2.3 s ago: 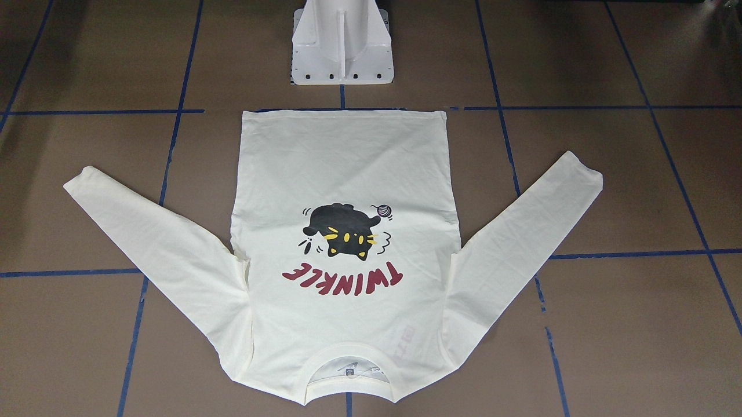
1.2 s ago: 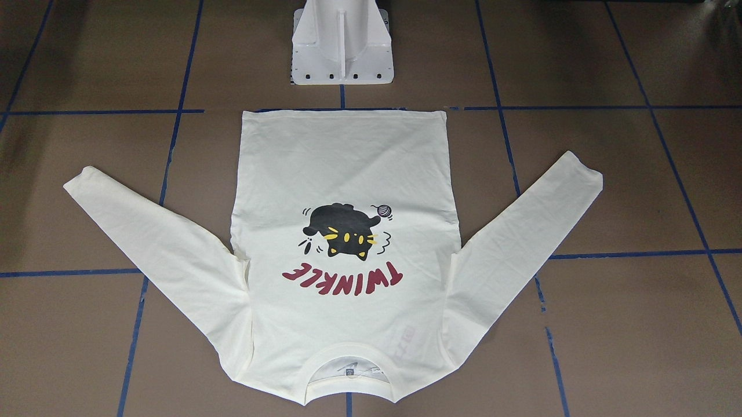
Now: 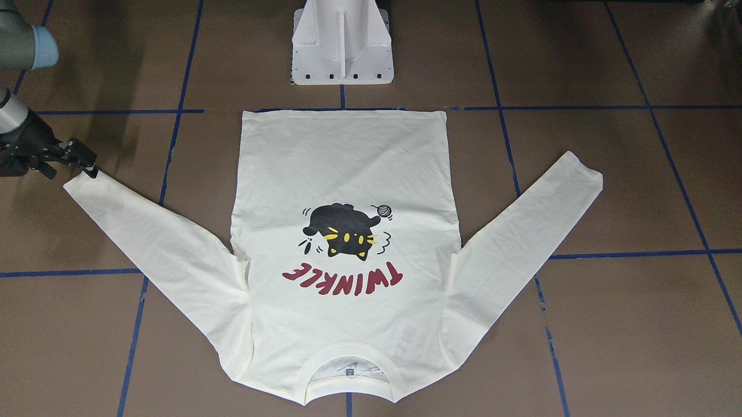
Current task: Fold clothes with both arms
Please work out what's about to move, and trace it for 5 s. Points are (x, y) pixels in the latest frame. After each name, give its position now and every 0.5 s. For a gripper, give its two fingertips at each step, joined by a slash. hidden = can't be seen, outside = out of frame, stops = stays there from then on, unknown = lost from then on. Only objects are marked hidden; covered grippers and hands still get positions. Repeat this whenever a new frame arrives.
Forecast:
white long-sleeve shirt: (343, 253) (343, 253) (343, 253) (346, 253) (352, 254) (358, 255) (364, 253) stops
robot's right gripper: (96, 176)/(57, 177) (101, 177)/(62, 177) (99, 178)/(70, 178) (93, 178)/(91, 178) (111, 180)/(109, 180) (160, 222)/(158, 223) (325, 269)/(323, 270) (443, 229)/(441, 230) (452, 212)/(450, 212) (460, 197)/(451, 201) (451, 205)/(410, 217)

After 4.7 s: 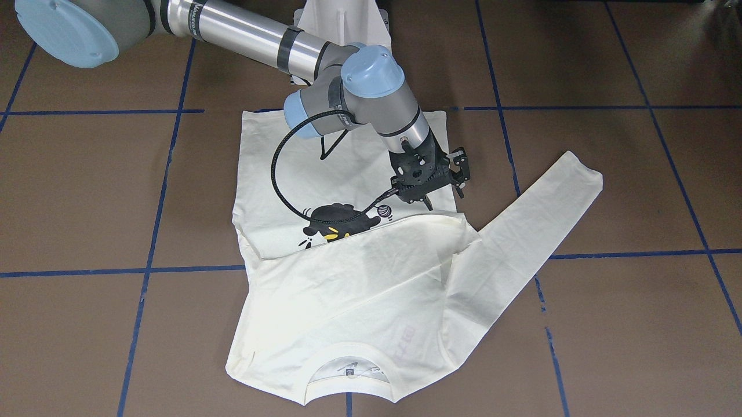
white long-sleeve shirt: (368, 250) (368, 250) (368, 250) (368, 250) (368, 250) (368, 250) (367, 250) (366, 251) (365, 251) (358, 253) (351, 255)
robot's left gripper: outside outside (656, 179)/(624, 183) (591, 163)/(563, 172) (598, 164)/(570, 176) (601, 167)/(575, 179) (595, 172)/(579, 179) (584, 175)/(584, 175) (561, 174)/(560, 174) (502, 188)/(502, 188) (363, 206)/(362, 206)
robot's right gripper: (461, 198)/(437, 208) (413, 222)/(366, 227) (278, 241)/(227, 243) (171, 247)/(118, 254) (155, 242)/(101, 251) (154, 242)/(100, 251) (153, 242)/(100, 250) (153, 242)/(99, 251) (130, 230)/(77, 237) (66, 208)/(14, 213) (43, 198)/outside

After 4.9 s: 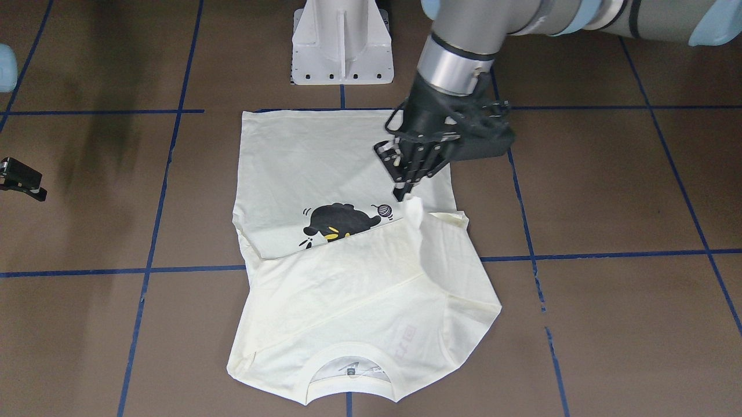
robot's left gripper: (403, 199)/(402, 199) (283, 212)/(282, 212) (238, 216)/(226, 218) (254, 206)/(210, 209) (325, 204)/(282, 205) (417, 175)/(374, 170) (453, 159)/(411, 152) stops
robot's right gripper: (44, 198)/outside (42, 200)/outside (43, 205)/outside (48, 207)/outside (98, 185)/(52, 188) (179, 158)/(136, 158) (241, 130)/(204, 128) (258, 122)/(223, 119) (261, 120)/(226, 117) (261, 119)/(232, 117) (251, 119)/(244, 119)

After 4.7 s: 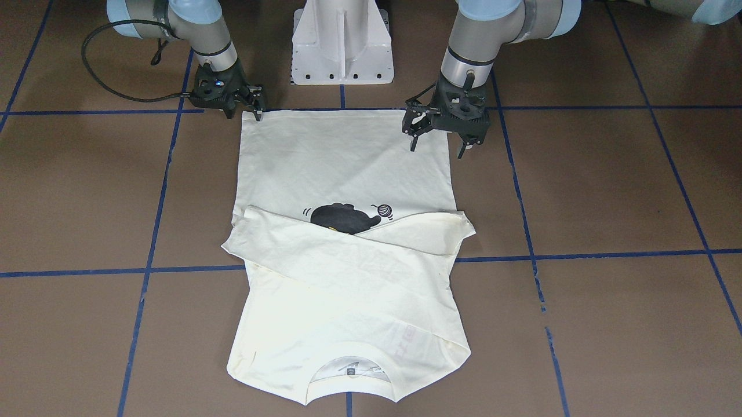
white long-sleeve shirt: (347, 254) (347, 254) (347, 254) (347, 254) (347, 254) (347, 252) (349, 248) (347, 238) (338, 206) (334, 198) (335, 206)
robot's left gripper: (455, 158)/(413, 151) (455, 158)/(412, 151) (464, 152)/(424, 150) (459, 130)/(427, 134) (452, 118)/(425, 124) (451, 119)/(432, 124) (439, 118)/(438, 119) (436, 101)/(435, 101) (423, 75)/(422, 75) (415, 54)/(414, 54) (412, 68)/(411, 68)
robot's right gripper: (257, 120)/(237, 118) (249, 119)/(248, 118) (255, 110)/(254, 110) (257, 105)/(256, 105) (257, 106)/(256, 106) (256, 107)/(256, 107) (255, 108)/(254, 108) (247, 102)/(246, 102) (232, 65)/(232, 65) (232, 32)/(231, 32) (235, 67)/(234, 67)

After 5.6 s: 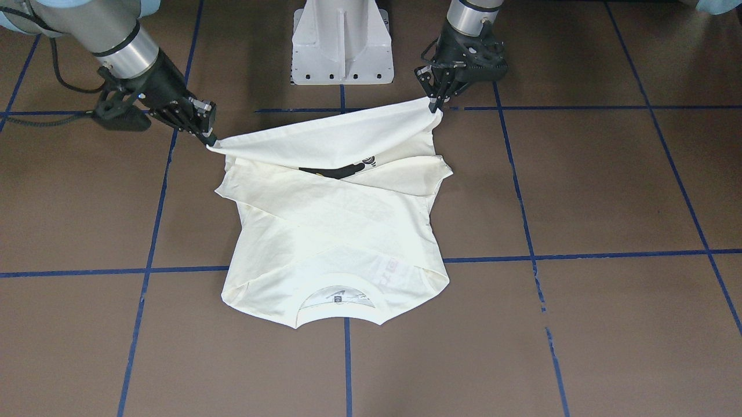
white long-sleeve shirt: (336, 215) (335, 225) (335, 235) (334, 242) (334, 243) (334, 243) (334, 243) (334, 243) (334, 243) (316, 224) (296, 201)
robot's left gripper: (433, 113)/(432, 113) (449, 166)/(447, 166) (458, 240)/(457, 240) (466, 259)/(465, 259) (455, 261)/(454, 262) (459, 260)/(446, 263) (473, 251)/(435, 257) (472, 241)/(432, 246) (473, 240)/(433, 246) (472, 239)/(432, 245) (467, 235)/(427, 239)
robot's right gripper: (214, 144)/(213, 144) (213, 213)/(212, 212) (212, 277)/(212, 277) (207, 292)/(206, 292) (211, 293)/(210, 293) (221, 290)/(210, 286) (234, 245)/(198, 239) (234, 195)/(199, 191) (239, 196)/(219, 194) (232, 194)/(230, 194) (226, 134)/(224, 134)

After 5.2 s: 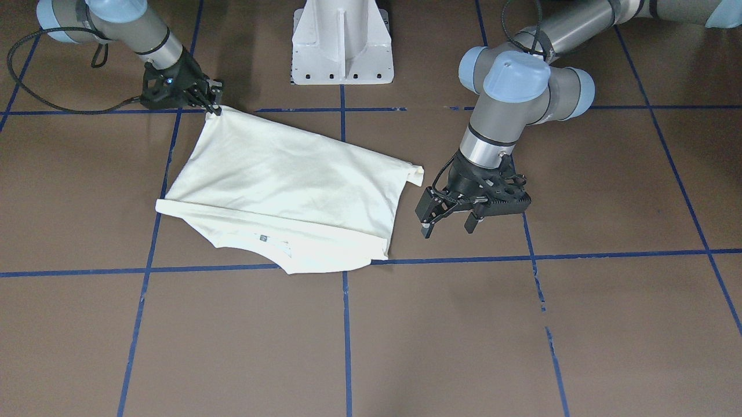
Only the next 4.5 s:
white long-sleeve shirt: (290, 195) (284, 186) (278, 178) (276, 174) (276, 174) (277, 174) (286, 179) (295, 184) (314, 207) (336, 237)
robot's left gripper: (465, 233)/(424, 237) (441, 214)/(401, 215) (404, 159)/(371, 166) (394, 139)/(366, 148) (394, 144)/(367, 153) (396, 152)/(373, 161) (387, 162)/(385, 162) (413, 203)/(412, 204) (412, 301)/(411, 301) (413, 328)/(399, 331)
robot's right gripper: (220, 113)/(219, 114) (224, 80)/(215, 82) (232, 98)/(199, 104) (227, 110)/(193, 116) (225, 115)/(191, 120) (225, 115)/(190, 120) (223, 116)/(188, 121) (220, 117)/(186, 122) (216, 120)/(182, 125) (214, 123)/(180, 127)

